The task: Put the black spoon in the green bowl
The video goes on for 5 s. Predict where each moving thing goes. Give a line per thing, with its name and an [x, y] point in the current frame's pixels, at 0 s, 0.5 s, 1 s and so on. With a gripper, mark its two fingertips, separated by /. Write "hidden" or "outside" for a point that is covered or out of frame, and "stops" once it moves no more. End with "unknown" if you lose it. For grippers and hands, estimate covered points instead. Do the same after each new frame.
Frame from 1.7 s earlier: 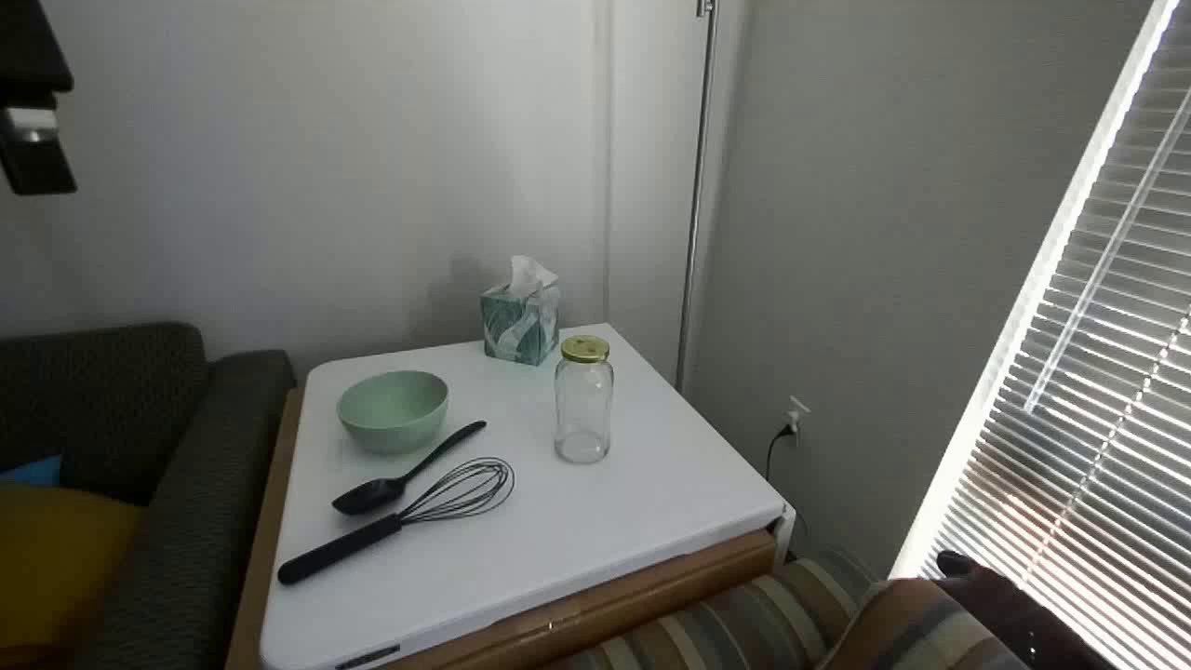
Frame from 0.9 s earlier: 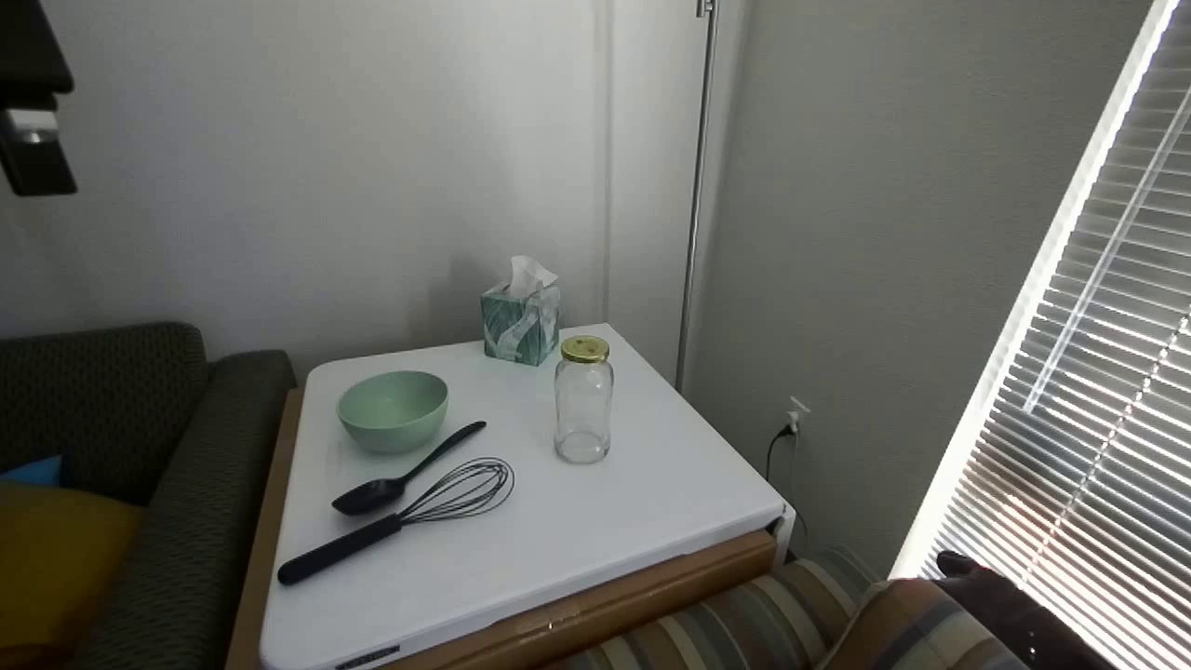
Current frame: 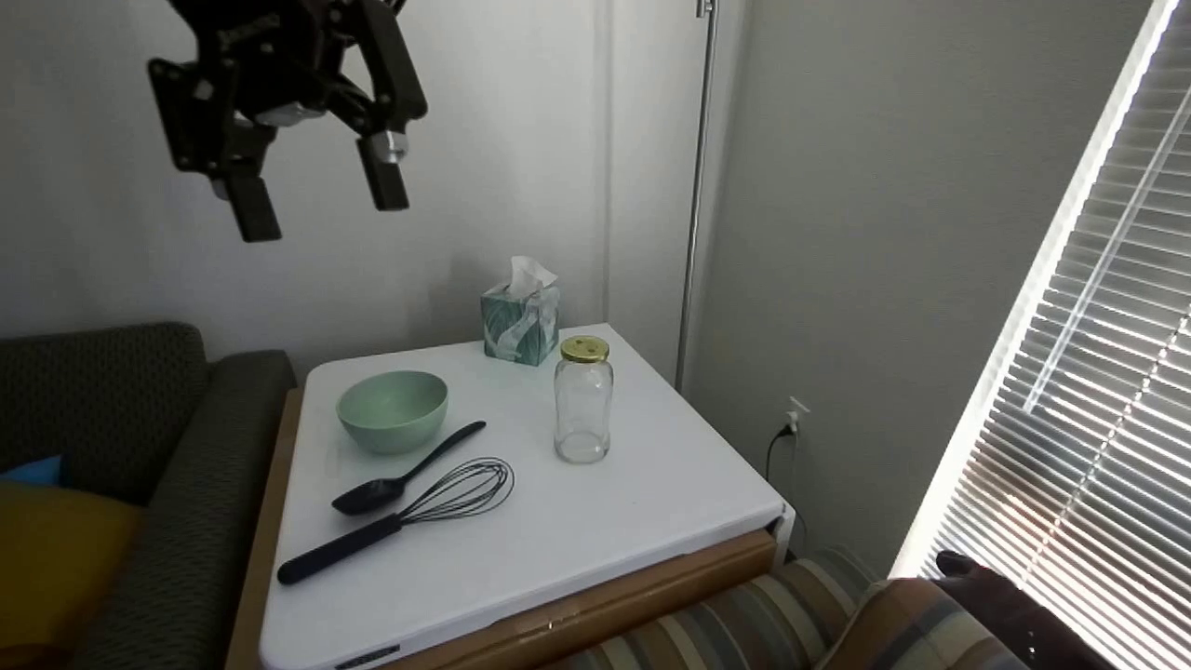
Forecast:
gripper: [395, 204]/[275, 235] [439, 294]/[337, 304] [430, 318]/[333, 320] [396, 378]/[323, 359] [403, 394]/[342, 372] [453, 384]/[403, 364] [459, 455]/[412, 430] [438, 498]/[390, 475] [431, 481]/[383, 461] [445, 460]/[395, 444] [444, 444]/[391, 436]

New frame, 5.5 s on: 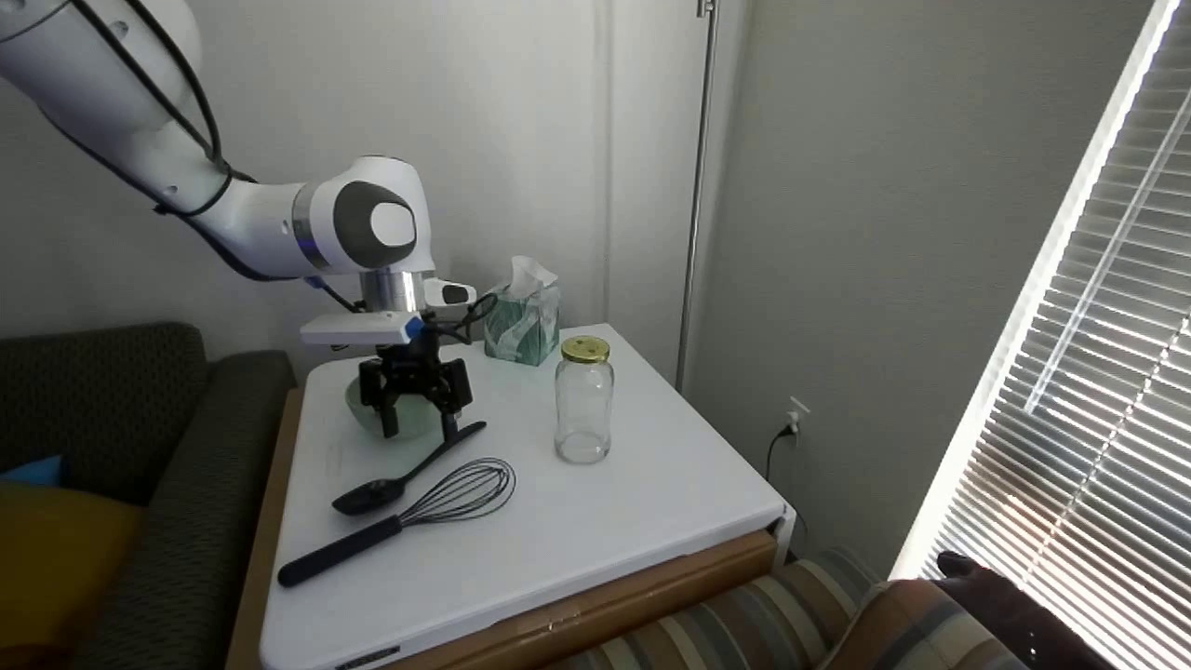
black spoon: [406, 475] [406, 475] [406, 475] [406, 475] [410, 476] [416, 478] [421, 480] [416, 475] [392, 430] [379, 369] [372, 328]
green bowl: [398, 400] [398, 400] [398, 397] [398, 388] [386, 381] stops
gripper: [450, 435]/[395, 433] [478, 448]/[421, 436] [471, 453]/[416, 437] [457, 452]/[404, 441] [470, 456]/[441, 449] [475, 461]/[451, 454] [467, 461]/[455, 457] [456, 456]/[447, 452] [431, 405]/[421, 402] [414, 338]/[403, 337] [395, 281]/[384, 280]

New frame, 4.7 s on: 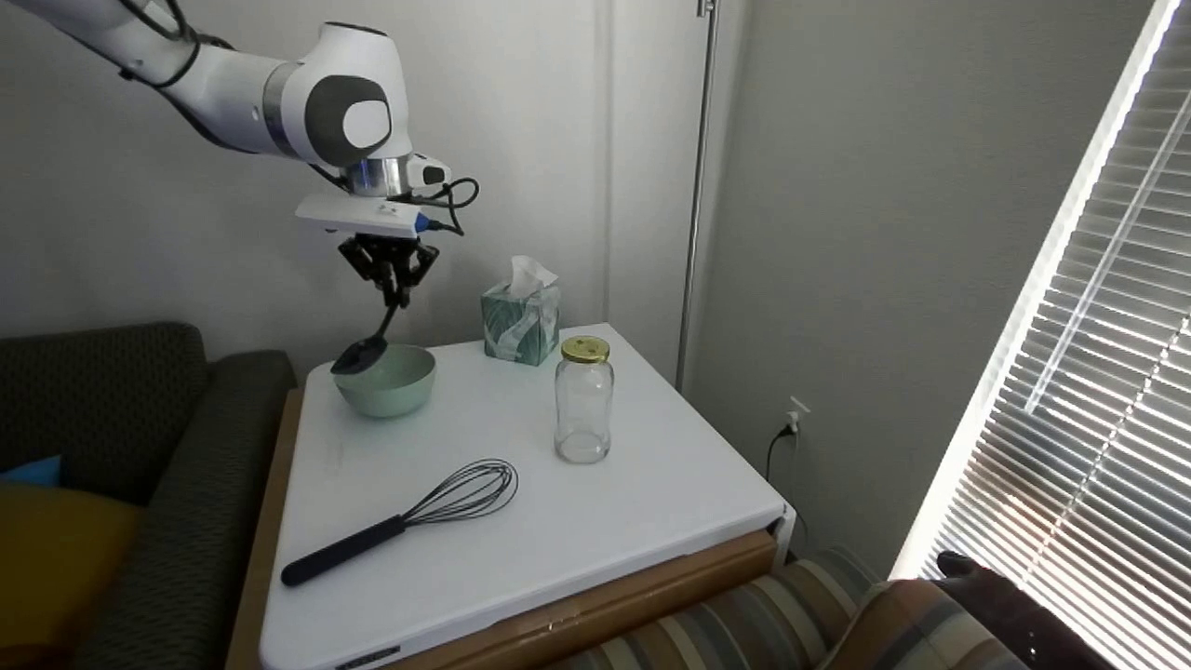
gripper: [406, 305]/[395, 304] [391, 283]/[379, 281] [372, 314]/[359, 312] [371, 315]/[359, 313] [383, 310]/[371, 309] [391, 292]/[380, 291] [386, 308]/[375, 308] [388, 318]/[378, 318] [393, 327]/[382, 327] [408, 326]/[370, 325] [408, 315]/[353, 309]

